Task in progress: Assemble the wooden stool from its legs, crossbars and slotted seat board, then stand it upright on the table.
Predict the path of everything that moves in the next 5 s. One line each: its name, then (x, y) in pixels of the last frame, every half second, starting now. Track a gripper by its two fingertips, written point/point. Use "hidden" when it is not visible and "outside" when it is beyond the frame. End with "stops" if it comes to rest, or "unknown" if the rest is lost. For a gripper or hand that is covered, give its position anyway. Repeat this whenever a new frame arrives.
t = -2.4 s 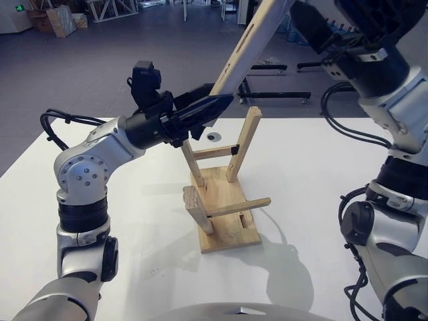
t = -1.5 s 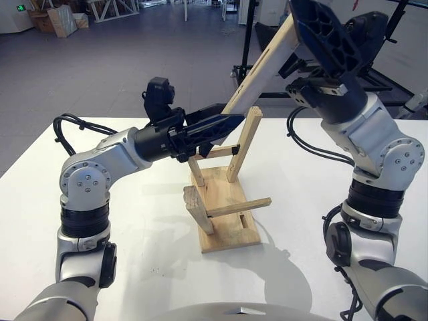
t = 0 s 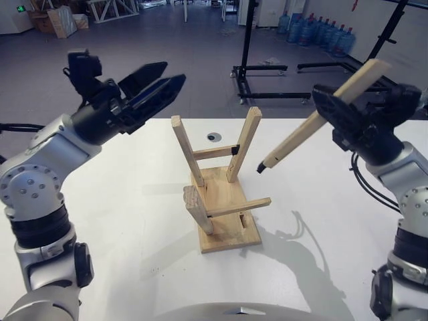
wooden stool leg: (321, 115) (305, 166) (286, 183) (275, 190) (273, 191) (267, 194) (252, 182) (239, 167) (236, 169) (232, 173) (228, 172)
wooden stool: (223, 185) (223, 185) (222, 186) (220, 186) (220, 186) (219, 184) (215, 171) (211, 157) stops
left gripper: (185, 76)/(167, 63) (178, 102)/(161, 96) (186, 112)/(170, 106) (194, 117)/(179, 109) (199, 119)/(184, 111) (203, 120)/(187, 111) (204, 83)/(175, 59) (207, 82)/(174, 45) (213, 141)/(194, 104) (212, 146)/(196, 111) (212, 149)/(199, 115)
right gripper: (312, 91)/(316, 84) (296, 146)/(297, 137) (278, 166)/(278, 155) (263, 179)/(264, 166) (261, 183)/(261, 167) (252, 189)/(253, 172) (236, 176)/(240, 160) (224, 157)/(231, 146) (219, 161)/(228, 148) (214, 167)/(224, 153) (210, 165)/(219, 152)

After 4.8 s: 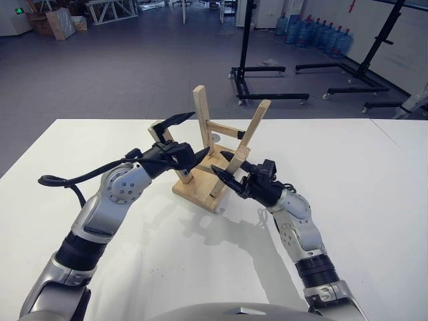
wooden stool leg: (229, 172) (227, 172) (225, 173) (225, 171) (229, 172) (231, 176) (234, 181) (228, 179) (225, 175) (233, 167) (228, 169)
wooden stool: (208, 156) (208, 157) (207, 158) (206, 157) (208, 157) (206, 160) (204, 164) (200, 163) (196, 160) (203, 157) (199, 157)
left gripper: (210, 147)/(195, 112) (213, 152)/(202, 119) (208, 152)/(200, 123) (195, 146)/(181, 119) (118, 102)/(83, 85) (133, 108)/(98, 91) (171, 127)/(142, 107) (165, 127)/(135, 109) (162, 127)/(130, 109) (169, 122)/(136, 105) (146, 108)/(114, 93)
right gripper: (211, 165)/(220, 152) (208, 166)/(217, 152) (206, 169)/(215, 154) (206, 167)/(215, 153) (211, 168)/(219, 155) (213, 173)/(220, 159) (215, 179)/(221, 164) (209, 178)/(215, 163) (203, 177)/(211, 161) (208, 178)/(222, 160) (223, 173)/(237, 154)

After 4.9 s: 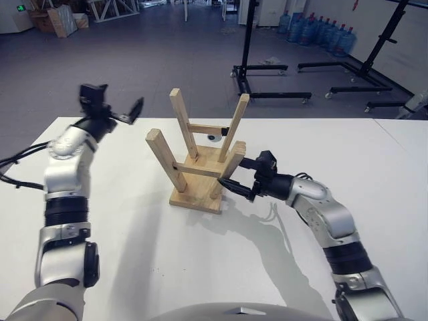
wooden stool leg: (228, 169) (229, 169) (183, 190) (183, 187) (177, 177) (179, 177) (177, 176) (176, 167) (181, 169) (181, 173) (181, 173)
wooden stool: (199, 157) (200, 157) (198, 167) (213, 167) (217, 162) (218, 162) (217, 164) (217, 172) (220, 191) (221, 196) (220, 196)
left gripper: (142, 98)/(107, 84) (158, 148)/(141, 128) (182, 126)/(158, 118) (195, 126)/(185, 116) (115, 85)/(104, 60) (183, 189)/(171, 163) (192, 171)/(191, 156) (189, 143)/(186, 141) (191, 130)/(186, 136) (170, 136)/(160, 141) (115, 181)/(100, 170)
right gripper: (217, 179)/(231, 160) (247, 150)/(263, 128) (191, 181)/(204, 151) (332, 82)/(342, 16) (321, 165)/(307, 138) (269, 173)/(267, 147) (254, 171)/(252, 158) (251, 143)/(252, 138) (246, 128)/(250, 135) (271, 132)/(277, 141) (318, 191)/(334, 180)

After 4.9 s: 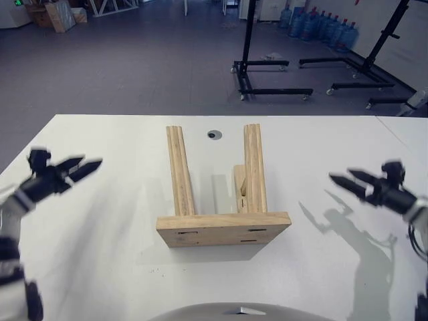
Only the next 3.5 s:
wooden stool leg: (181, 173) (181, 173) (181, 173) (183, 167) hidden (190, 128) stops
wooden stool: (220, 196) (220, 196) (220, 196) (221, 193) (218, 154) (217, 134) stops
left gripper: (102, 160)/(84, 157) (167, 263)/(164, 223) (183, 238)/(176, 211) (184, 229)/(178, 215) (178, 149)/(174, 151) (174, 102)/(170, 112) (167, 91)/(163, 106) (145, 107)/(123, 114)
right gripper: (329, 175)/(348, 170) (275, 255)/(280, 218) (253, 239)/(265, 210) (255, 228)/(265, 214) (256, 147)/(263, 150) (257, 102)/(260, 113) (262, 96)/(265, 113) (276, 123)/(301, 133)

